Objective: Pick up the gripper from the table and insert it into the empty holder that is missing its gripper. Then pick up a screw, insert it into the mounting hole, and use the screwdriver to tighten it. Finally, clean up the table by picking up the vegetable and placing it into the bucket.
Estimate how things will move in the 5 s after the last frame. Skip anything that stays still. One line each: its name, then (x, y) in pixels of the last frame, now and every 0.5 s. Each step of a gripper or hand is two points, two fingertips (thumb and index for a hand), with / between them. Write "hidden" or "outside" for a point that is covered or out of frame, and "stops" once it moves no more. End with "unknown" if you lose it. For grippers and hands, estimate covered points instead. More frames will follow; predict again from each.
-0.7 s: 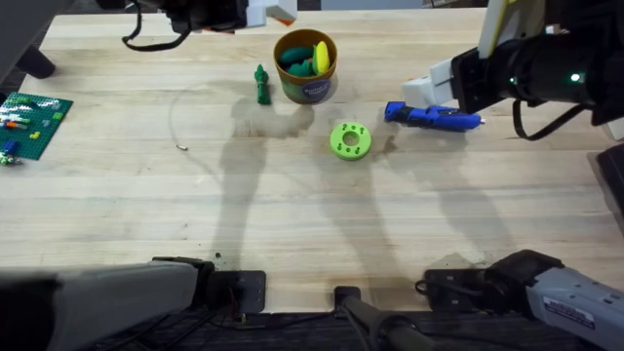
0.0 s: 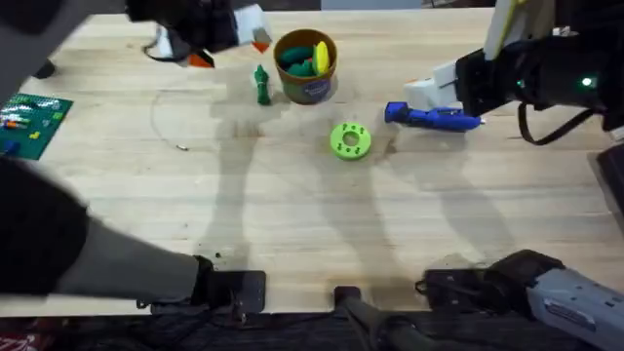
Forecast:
small green toy vegetable: (262, 85) (262, 85) (263, 87) (264, 91) (296, 52) (314, 48) (318, 56) stops
left gripper: (214, 67)/(263, 53) (224, 80)/(267, 66) (241, 88)/(269, 79) (259, 95)/(269, 92) (291, 44)/(300, 44) (293, 31)/(328, 31) (264, 24)/(326, 27) (235, 39)/(306, 47) (211, 75)/(287, 88) (233, 89)/(308, 102) (232, 91)/(307, 104)
right gripper: (409, 82)/(478, 68) (409, 82)/(478, 68) (409, 82)/(478, 68) (409, 81)/(479, 67) (409, 80)/(479, 67) (409, 80)/(479, 66) (415, 76)/(488, 59) (449, 61)/(529, 36) (498, 41)/(588, 8) (488, 69)/(577, 36) (487, 72)/(574, 40)

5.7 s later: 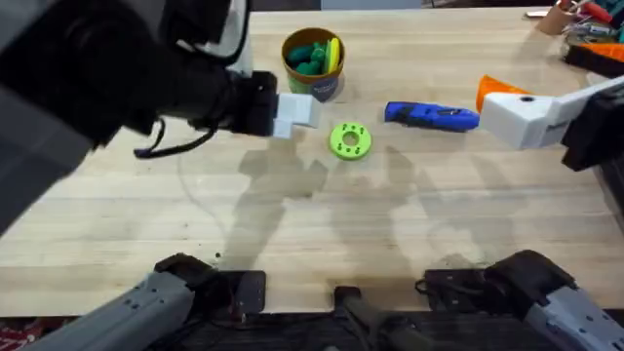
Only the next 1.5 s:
blue electric screwdriver: (433, 116) (433, 116) (433, 116) (427, 134)
left gripper: (230, 94)/(305, 105) (215, 98)/(287, 108) (212, 103)/(270, 106) (195, 104)/(252, 106)
right gripper: (485, 75)/(569, 46) (478, 85)/(556, 63) (470, 95)/(543, 79) (466, 102)/(532, 91)
hand on the left: outside outside (263, 244)/(251, 235) (262, 182)/(244, 177)
hand on the right: outside (398, 261)/(408, 245) (406, 129)/(422, 100) (404, 139)/(420, 116)

